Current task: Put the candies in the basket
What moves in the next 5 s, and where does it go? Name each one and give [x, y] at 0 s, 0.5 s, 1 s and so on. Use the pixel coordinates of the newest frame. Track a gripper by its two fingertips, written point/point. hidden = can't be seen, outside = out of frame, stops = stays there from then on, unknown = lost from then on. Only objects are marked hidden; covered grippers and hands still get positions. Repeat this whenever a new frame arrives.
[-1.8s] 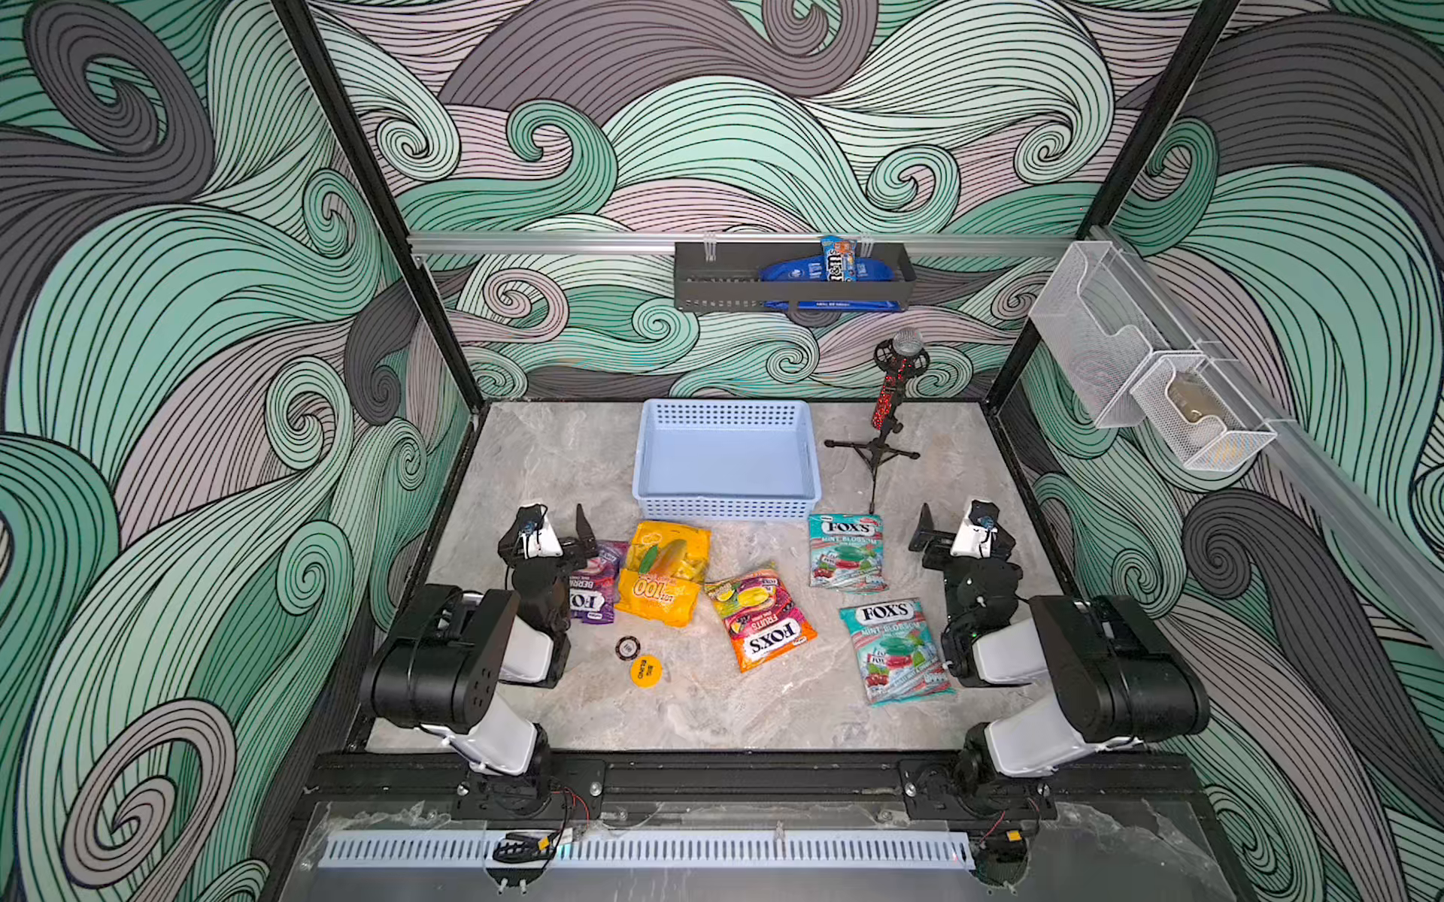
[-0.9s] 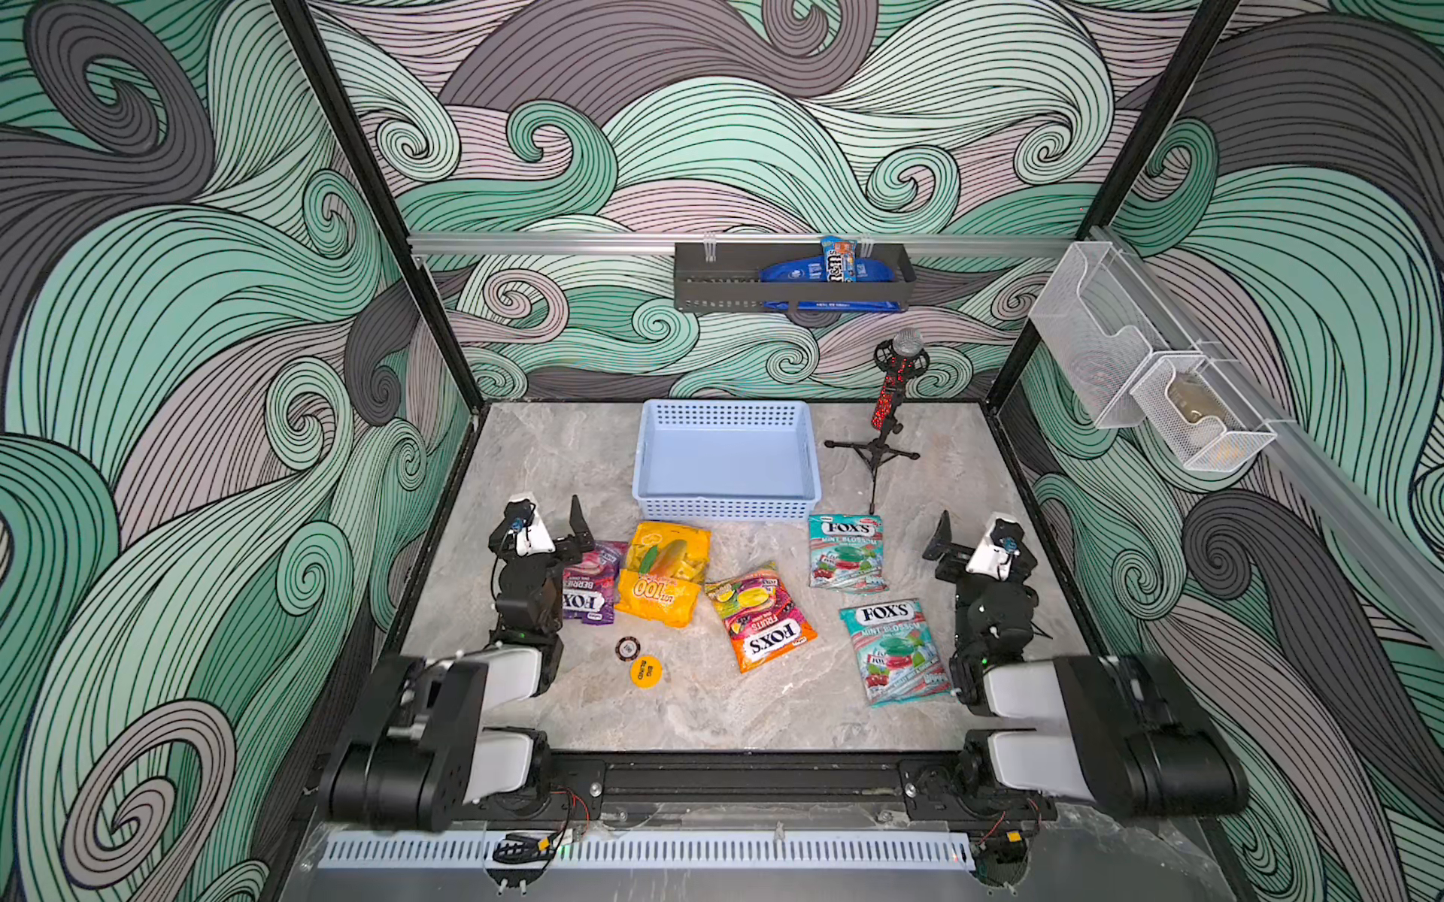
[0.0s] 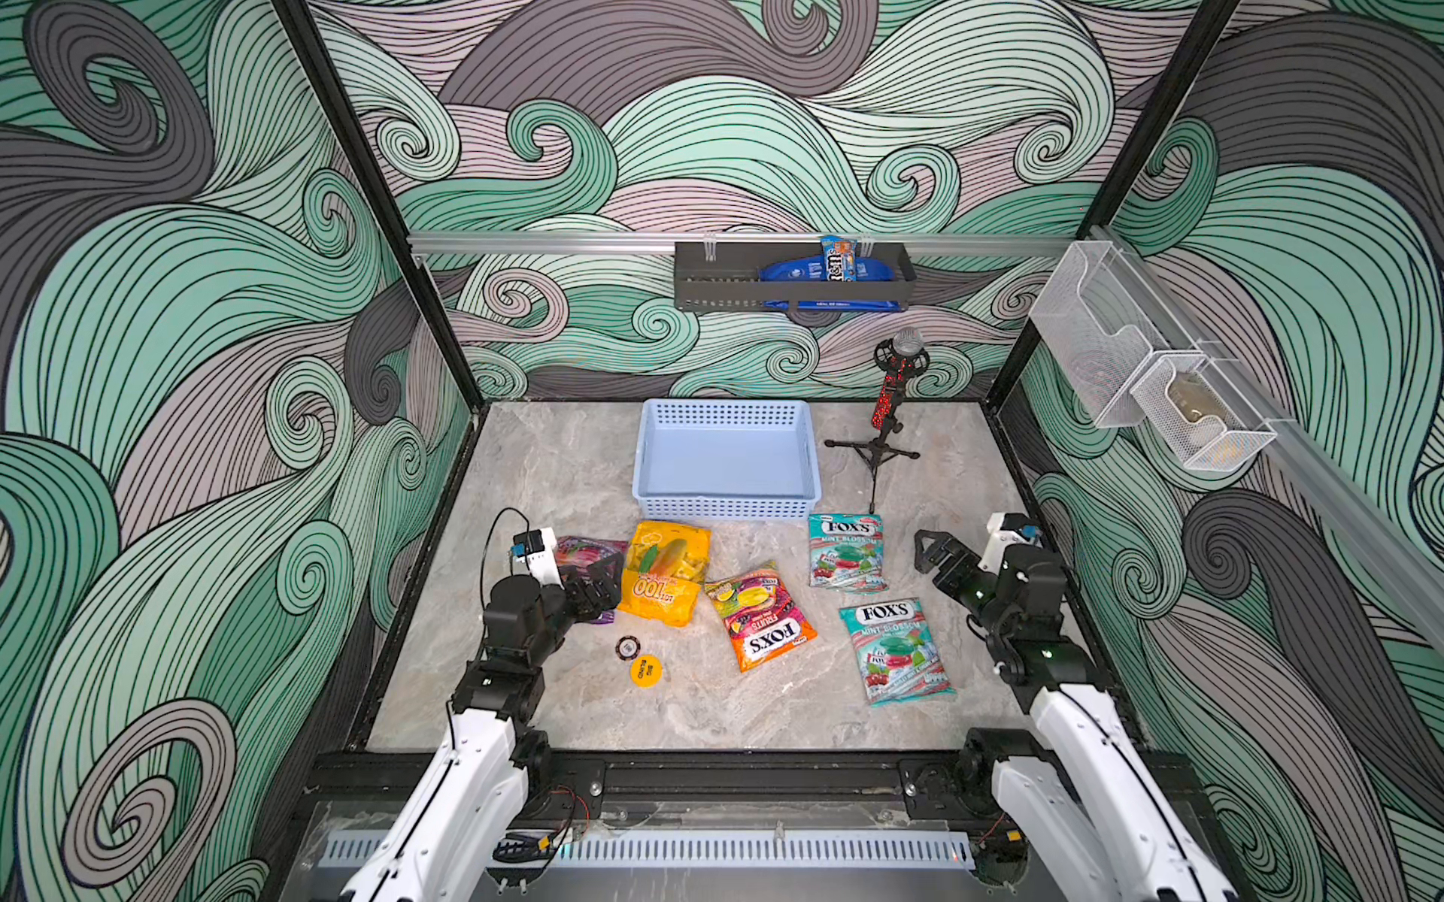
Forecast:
yellow candy bag: [663, 571] [663, 571] [663, 571] [660, 571] [663, 575] [702, 571] [706, 530] [671, 470] [659, 463] [672, 478] [690, 483]
robot's left gripper: [576, 569]/[621, 557] [566, 577]/[611, 557] [546, 590]/[590, 562] [542, 592]/[585, 564] [545, 598]/[586, 570] [588, 586]/[623, 571] [666, 594]/[703, 607] [626, 578]/[671, 581] [590, 583]/[637, 571] [588, 584]/[635, 571] [618, 551]/[662, 535]
robot's right gripper: [917, 534]/[957, 564] [784, 578]/[831, 582] [709, 592]/[740, 596] [679, 584]/[708, 590] [687, 582]/[688, 582] [709, 574]/[710, 574] [760, 516]/[761, 517] [693, 425]/[694, 425] [699, 470]/[728, 471] [715, 489]/[747, 489] [776, 450]/[810, 452]

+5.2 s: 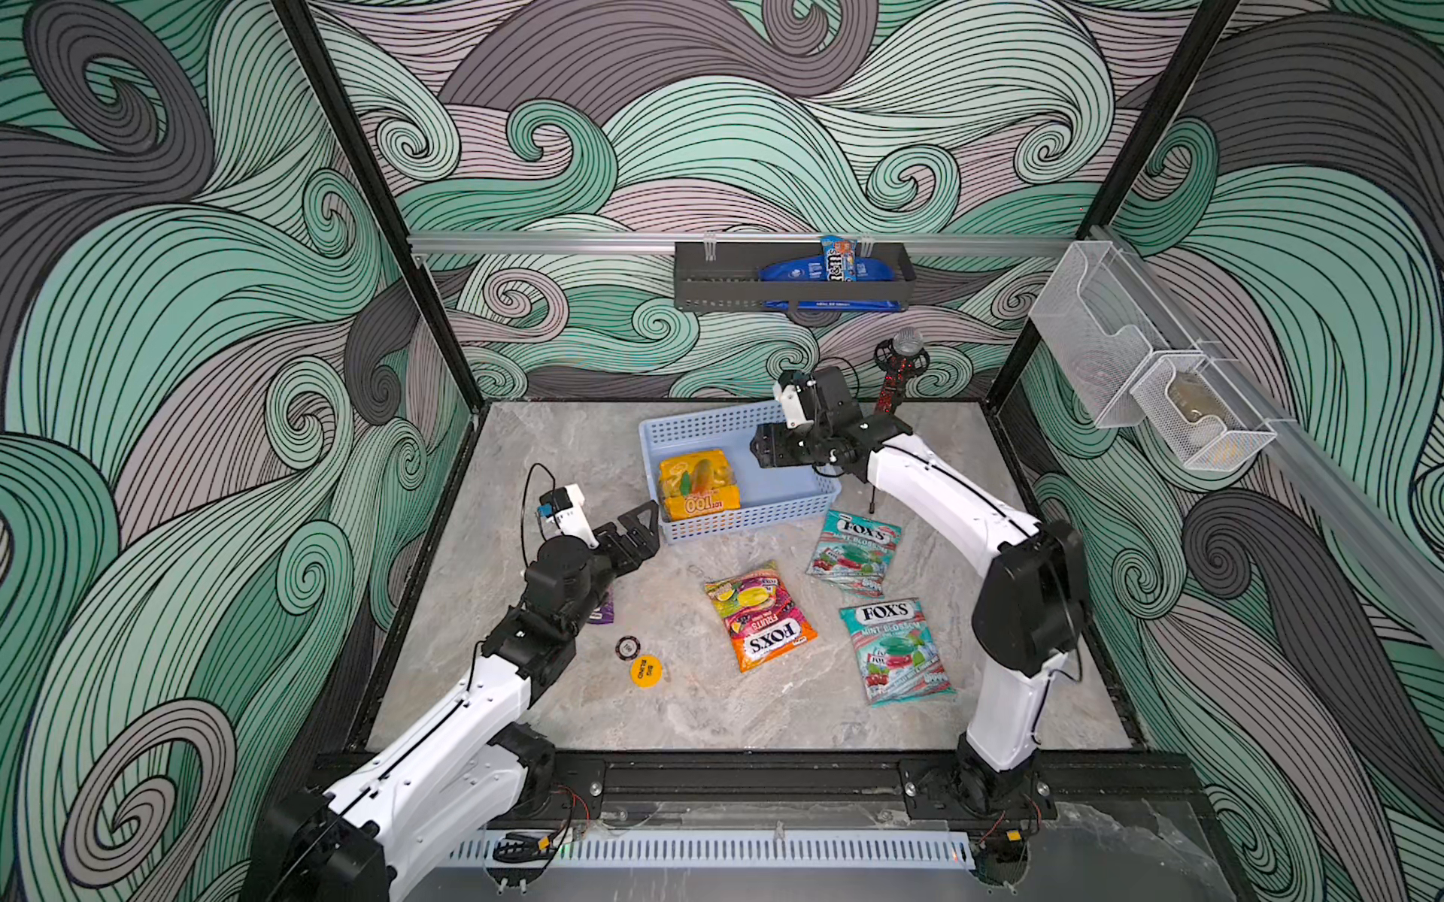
orange and pink Fox's candy bag: [760, 616] [760, 616] [760, 616] [756, 614] [749, 590] [760, 494] [766, 469] [768, 479] stops
robot's left gripper: [614, 525]/[654, 505] [570, 580]/[608, 548] [554, 602]/[593, 576] [562, 601]/[602, 578] [563, 599]/[603, 577] [563, 597]/[603, 575] [561, 594]/[601, 572] [613, 560]/[647, 538] [661, 529]/[688, 508] [646, 507]/[671, 485] [612, 528]/[642, 501]
robot's right gripper: [754, 447]/[789, 446] [779, 616]/[822, 606] [760, 624]/[795, 617] [757, 609]/[777, 606] [760, 586]/[765, 585] [794, 460]/[801, 461] [756, 446]/[805, 440] [806, 464]/[853, 461] [813, 494]/[843, 495] [808, 502]/[852, 507] [823, 486]/[839, 489]

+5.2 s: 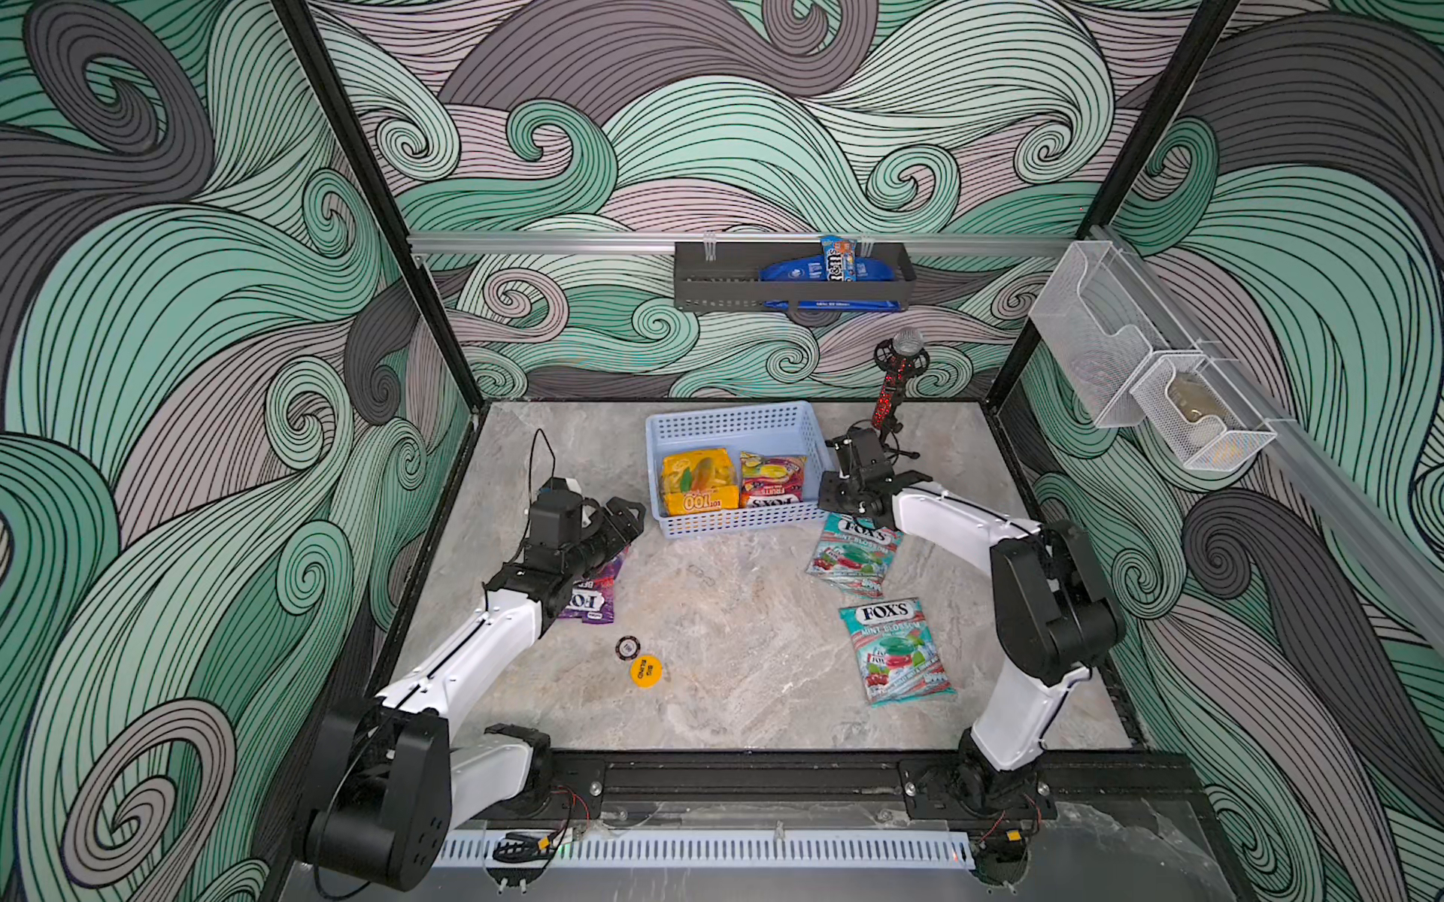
teal Fox's candy bag: [855, 550] [855, 550] [855, 550] [853, 552] [869, 540] [816, 475] [780, 456] [767, 476] stops
robot's left gripper: [612, 536]/[642, 508] [615, 541]/[645, 513] [594, 582]/[629, 562] [573, 587]/[609, 571] stops
robot's right gripper: [825, 492]/[839, 495] [811, 506]/[852, 515] [870, 560]/[908, 575] [876, 568]/[880, 570] [886, 549]/[887, 549] [848, 451]/[849, 451] [781, 445]/[782, 445] [763, 448]/[796, 455] [838, 516]/[893, 524] [853, 588]/[910, 599] [850, 624]/[876, 625]

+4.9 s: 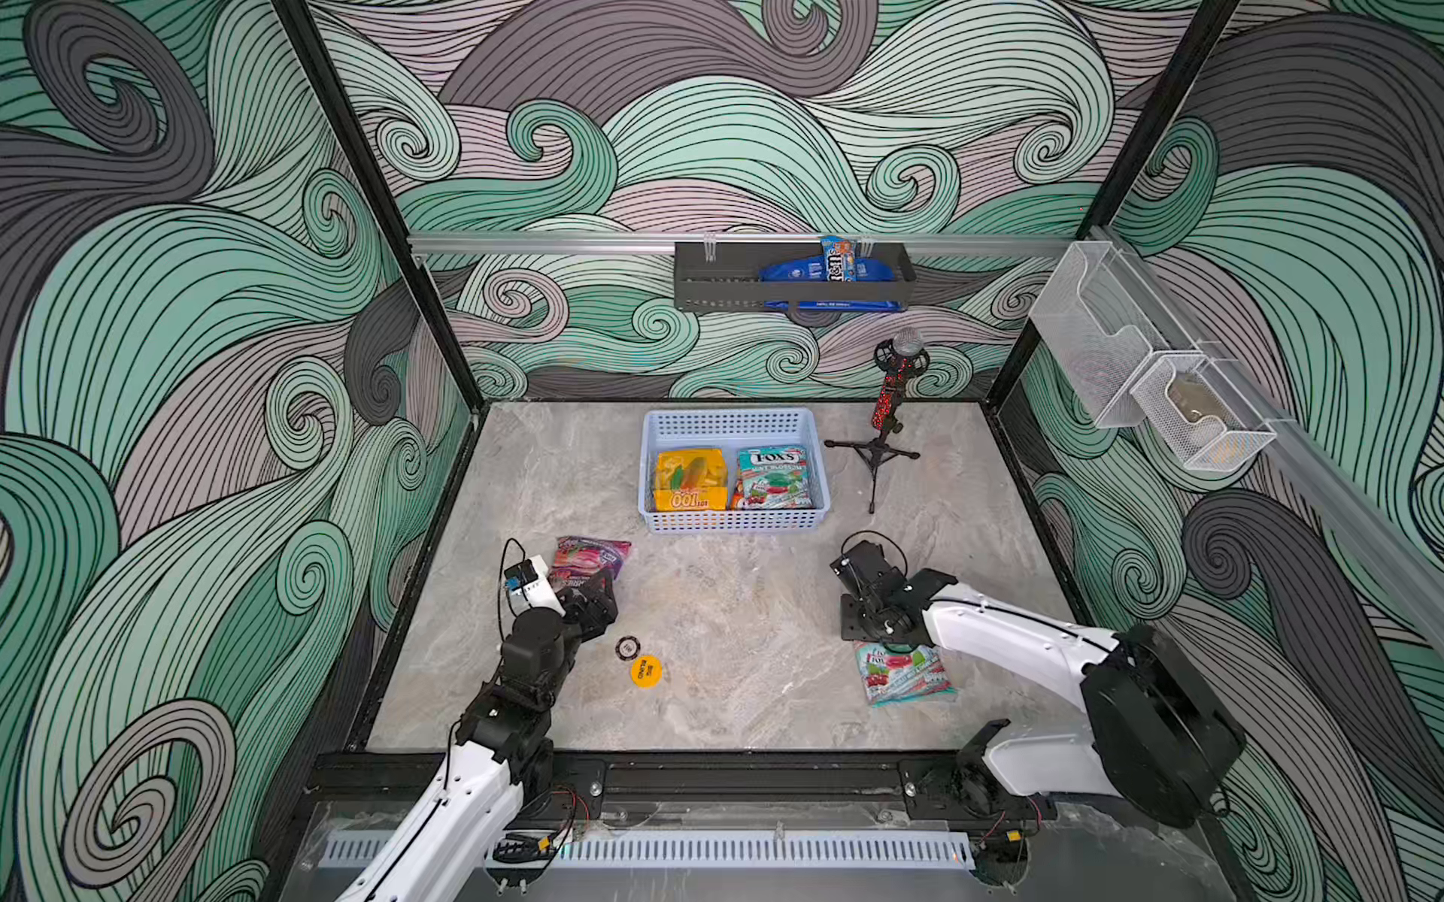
teal Fox's candy bag: [896, 649] [889, 648] [884, 649] [850, 644] [779, 631] [770, 627] [750, 629] [751, 621] [756, 520] [764, 473] [770, 477]
robot's left gripper: [571, 589]/[608, 572] [599, 593]/[634, 583] [668, 595]/[706, 597] [638, 611]/[680, 611] [632, 617]/[680, 613] [636, 602]/[674, 599] [617, 600]/[656, 597] stops
robot's right gripper: [847, 622]/[877, 625] [851, 619]/[855, 619] [836, 607]/[854, 608] [820, 630]/[875, 640] [737, 593]/[786, 608] [765, 613]/[817, 612] [763, 620]/[782, 620] [771, 605]/[775, 605] [781, 477]/[783, 478] [782, 472]/[784, 473] [795, 481]/[797, 482]

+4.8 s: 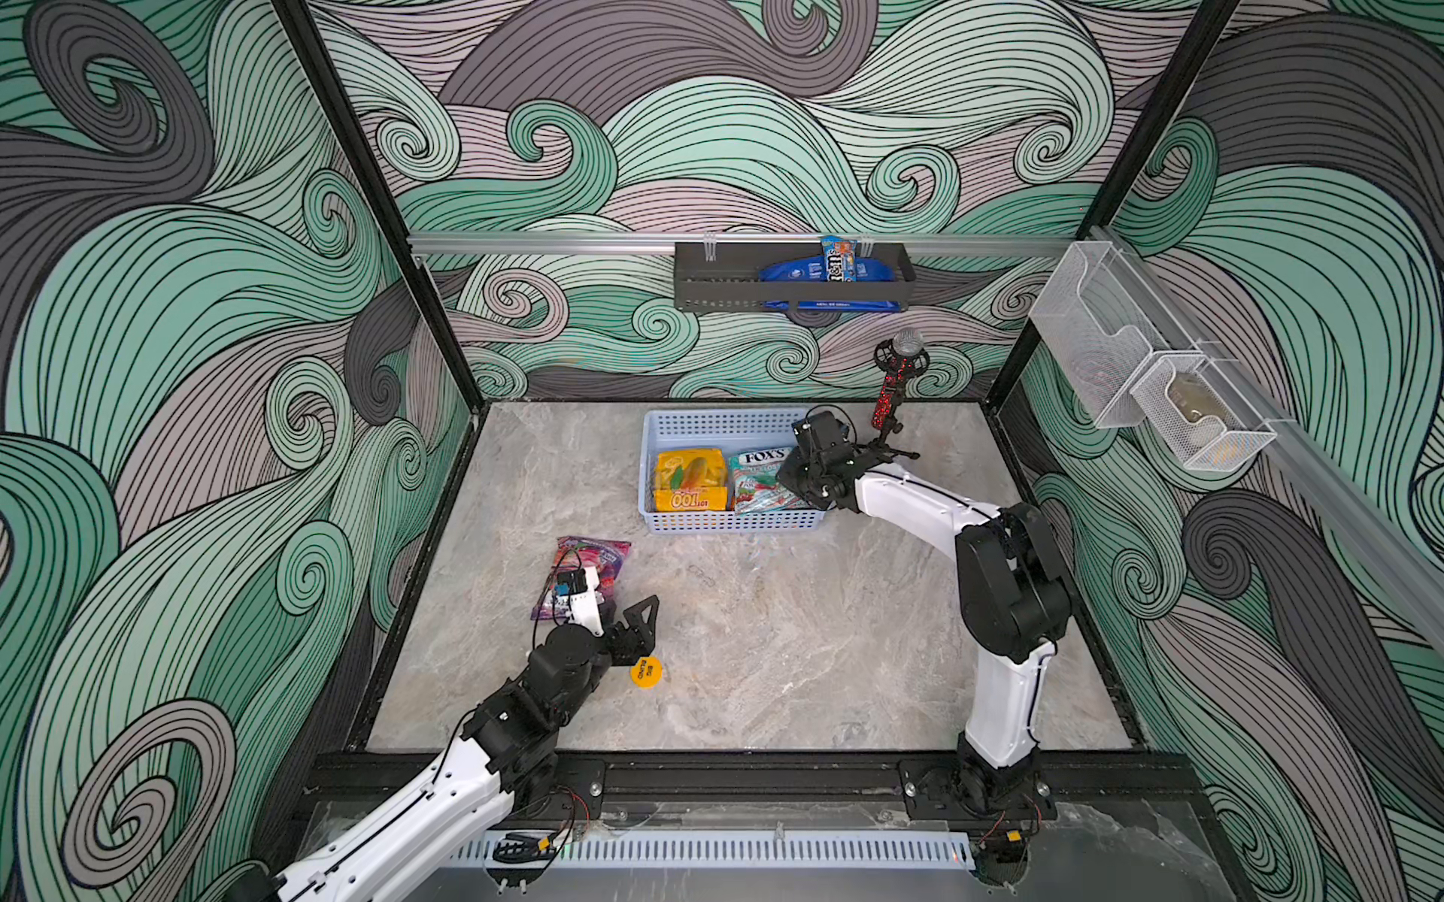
purple Fox's candy bag: [582, 580] [582, 580] [582, 580] [582, 580] [582, 580] [588, 580] [654, 552] [704, 508] [690, 482] stops
robot's left gripper: [615, 604]/[656, 600] [615, 604]/[656, 600] [614, 593]/[655, 580] [532, 523]/[569, 481] [509, 562]/[533, 513] [533, 568]/[552, 523] [538, 557]/[556, 516] [606, 567]/[633, 534] [583, 557]/[615, 523] [590, 563]/[621, 530] [612, 558]/[648, 532]
robot's right gripper: [791, 477]/[793, 478] [792, 471]/[794, 473] [776, 447]/[810, 470] [669, 572]/[707, 576] [592, 577]/[627, 581] [604, 580]/[609, 581] [665, 550]/[667, 550] [735, 490]/[736, 490] [687, 443]/[688, 443] [722, 488]/[749, 489] [738, 436]/[783, 431]

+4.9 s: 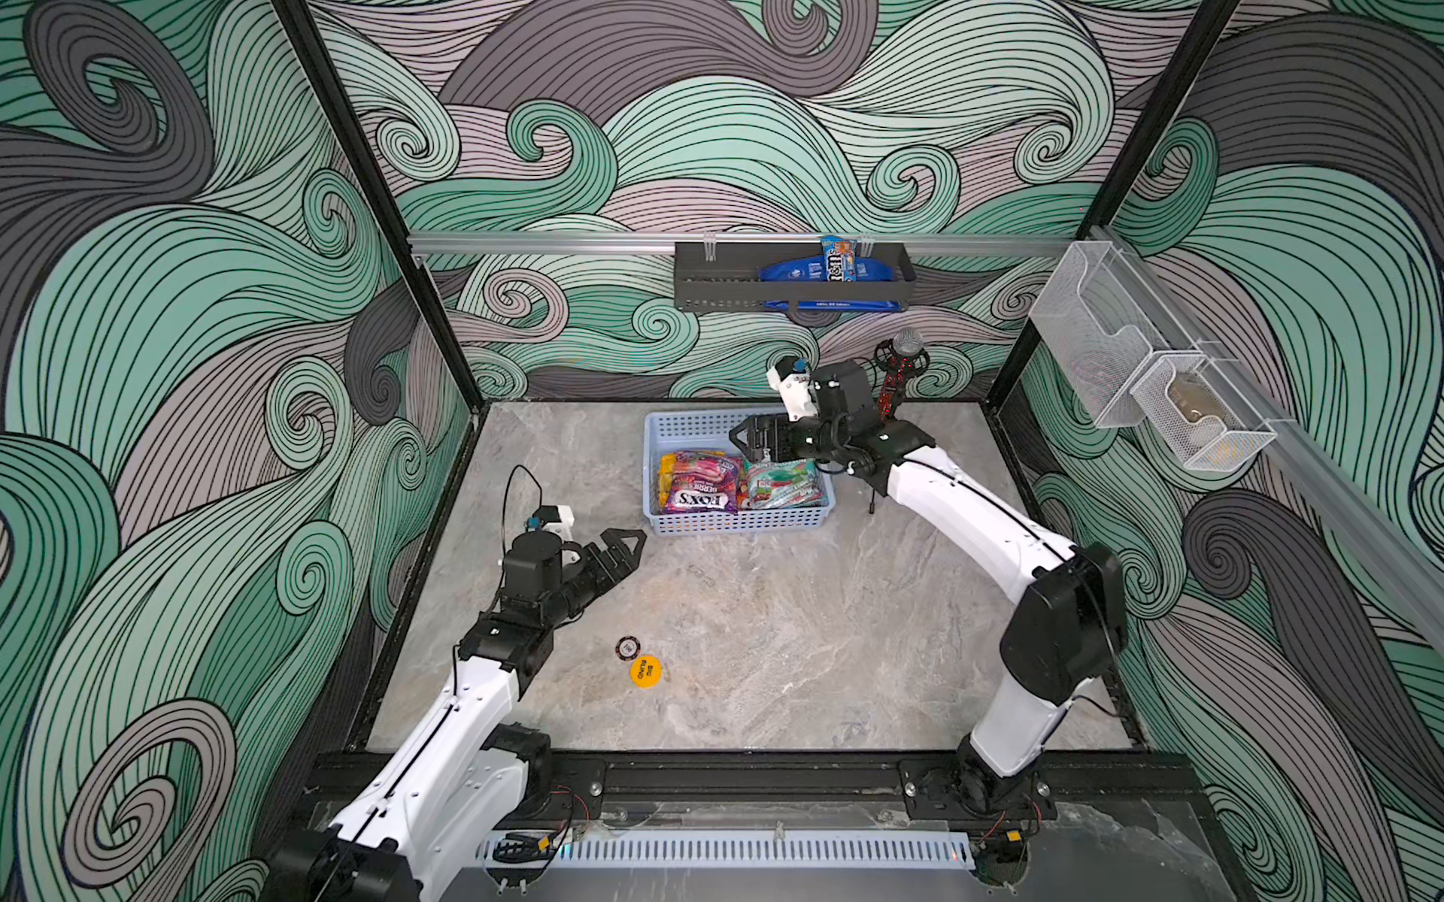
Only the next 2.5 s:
robot's left gripper: [610, 563]/[644, 536] [649, 534]/[704, 529] [544, 538]/[607, 527] [519, 544]/[581, 531] [521, 526]/[582, 516] [525, 552]/[583, 545]
robot's right gripper: [732, 435]/[776, 431] [808, 483]/[864, 476] [881, 536]/[941, 531] [912, 521]/[974, 526] stops

